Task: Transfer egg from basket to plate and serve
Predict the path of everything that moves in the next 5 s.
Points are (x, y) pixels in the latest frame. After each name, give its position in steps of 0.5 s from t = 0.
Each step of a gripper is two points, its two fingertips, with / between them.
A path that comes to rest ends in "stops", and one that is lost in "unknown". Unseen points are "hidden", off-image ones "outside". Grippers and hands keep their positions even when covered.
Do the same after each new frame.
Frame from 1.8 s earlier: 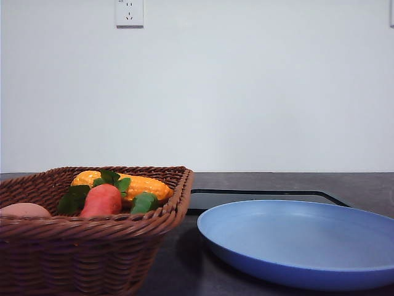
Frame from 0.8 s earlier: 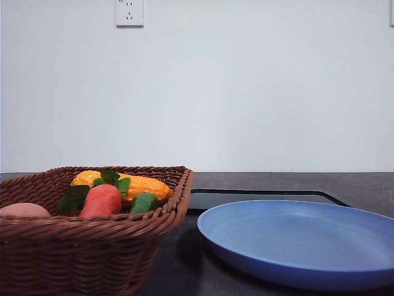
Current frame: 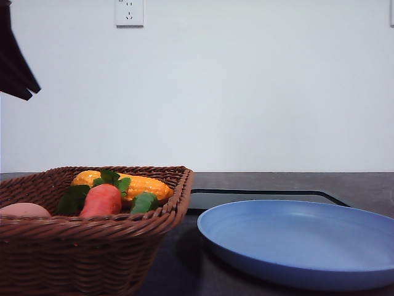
brown egg: (23, 219) (23, 219) (23, 219) (23, 219) (23, 219) (22, 219) (16, 219) (29, 189) (132, 81) (228, 58) (247, 126)
blue plate: (309, 243) (309, 243) (308, 243) (309, 215) (310, 181) (311, 171) (311, 171) (309, 169) (299, 163) (291, 168) (290, 171)
robot's left gripper: (33, 99)/(44, 90) (30, 104)/(52, 87) (29, 105)/(51, 88) (23, 114)/(53, 89) (10, 139)/(44, 116) (8, 215)/(45, 212) (15, 248)/(39, 248) (21, 237)/(30, 237) (149, 66)/(157, 62) (240, 70)/(250, 65) (259, 157)/(270, 155)
robot's right gripper: outside (384, 207)/outside (373, 237)/(377, 240) (374, 212)/(374, 212) (377, 163)/(377, 163) (377, 159)/(377, 159) (377, 159)/(377, 159) (377, 158)/(377, 158) (373, 157)/(373, 157) (365, 162)/(365, 162) (366, 163)/(366, 163)

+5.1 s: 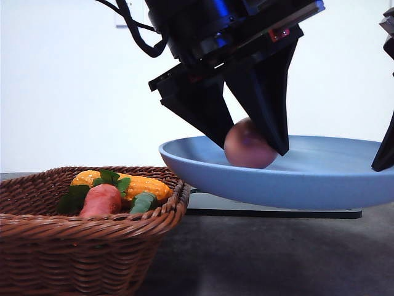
brown egg: (251, 144) (253, 147) (279, 168) (280, 157) (255, 179) (223, 184) (228, 184) stops
blue plate: (290, 171) (292, 173) (304, 189) (278, 167) (269, 185) (268, 192) stops
robot's left gripper: (256, 157)/(275, 155) (244, 159)/(283, 155) (189, 2)/outside outside outside outside outside (31, 17)/(31, 17) (29, 73)/(29, 73) (19, 100)/(19, 100) outside
robot's right gripper: (366, 163)/(366, 163) (370, 165)/(370, 165) (367, 188)/(367, 188) (331, 168)/(331, 168) (308, 184)/(308, 184) (306, 185)/(319, 194) (341, 120)/(342, 120) (329, 19)/(329, 19) (335, 50)/(335, 50) (338, 83)/(338, 83) (338, 82)/(338, 82)

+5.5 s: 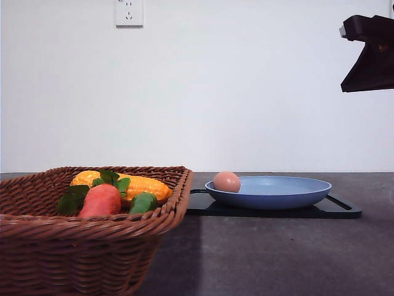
robot's right gripper: (338, 82)/(338, 82) (337, 82)/(337, 82) (338, 82)/(338, 82) (338, 82)/(338, 82) outside outside outside stops

